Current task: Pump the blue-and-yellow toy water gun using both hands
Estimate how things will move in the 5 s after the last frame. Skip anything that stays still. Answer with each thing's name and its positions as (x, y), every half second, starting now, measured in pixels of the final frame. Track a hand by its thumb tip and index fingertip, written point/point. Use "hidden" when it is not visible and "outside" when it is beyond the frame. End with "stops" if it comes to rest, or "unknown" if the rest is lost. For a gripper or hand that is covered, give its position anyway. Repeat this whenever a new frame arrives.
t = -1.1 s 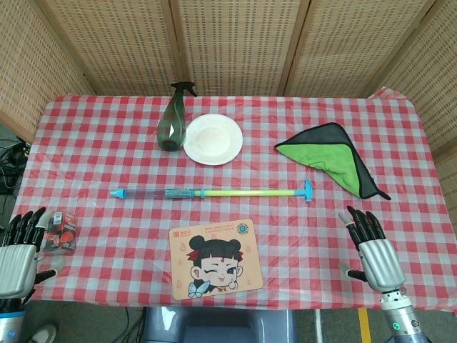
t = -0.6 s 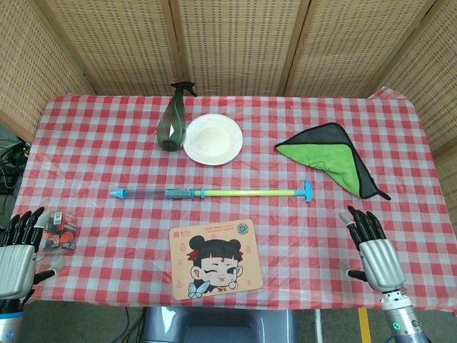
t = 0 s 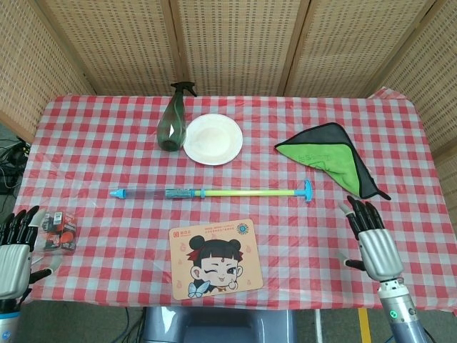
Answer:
blue-and-yellow toy water gun: (211, 193) (211, 193) (211, 193) (211, 193) (211, 193) (211, 193) (211, 192) (210, 188) (205, 176) (200, 172) (197, 172)
left robot hand: (61, 258)/(45, 209) (60, 254)/(44, 206) (62, 251)/(45, 204) (61, 250)/(44, 202) (60, 249)/(43, 201) (59, 248)/(42, 200) (59, 248)/(42, 199) (61, 245)/(44, 195) (63, 230)/(48, 177) (71, 196)/(60, 146) (84, 179)/(84, 152)
right robot hand: (338, 255)/(339, 204) (320, 222)/(317, 188) (305, 207)/(302, 187) (297, 201)/(295, 186) (294, 200)/(293, 187) (293, 200)/(292, 187) (293, 198)/(293, 186) (295, 194)/(295, 182) (296, 187)/(297, 176) (294, 184)/(295, 173) (291, 182)/(293, 171)

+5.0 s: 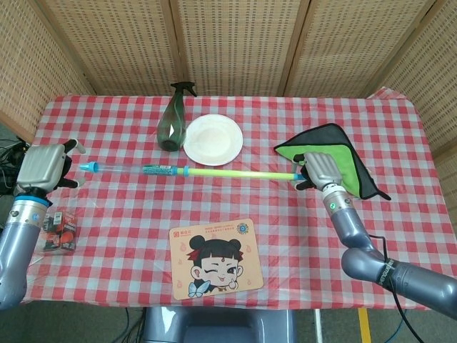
blue-and-yellow toy water gun: (197, 172) (199, 173) (199, 174) (199, 175) (199, 176) (200, 178) (200, 181) (201, 184) (204, 187) (211, 191) (222, 213)
left robot hand: (84, 179)/(84, 152) (92, 180)/(92, 154) (96, 182)/(96, 157) (99, 181)/(99, 162) (102, 181)/(103, 166) (108, 182)/(110, 167) (121, 182)/(123, 167) (134, 182)/(136, 169) (142, 187)/(146, 172) (141, 191)/(146, 172) (138, 206)/(146, 161)
right robot hand: (291, 182)/(293, 171) (294, 182)/(296, 171) (294, 183)/(296, 171) (295, 183)/(296, 172) (293, 184)/(295, 173) (287, 186)/(290, 175) (278, 191)/(278, 180) (267, 197)/(266, 186) (264, 199)/(262, 188) (271, 202)/(268, 190) (288, 214)/(277, 172)

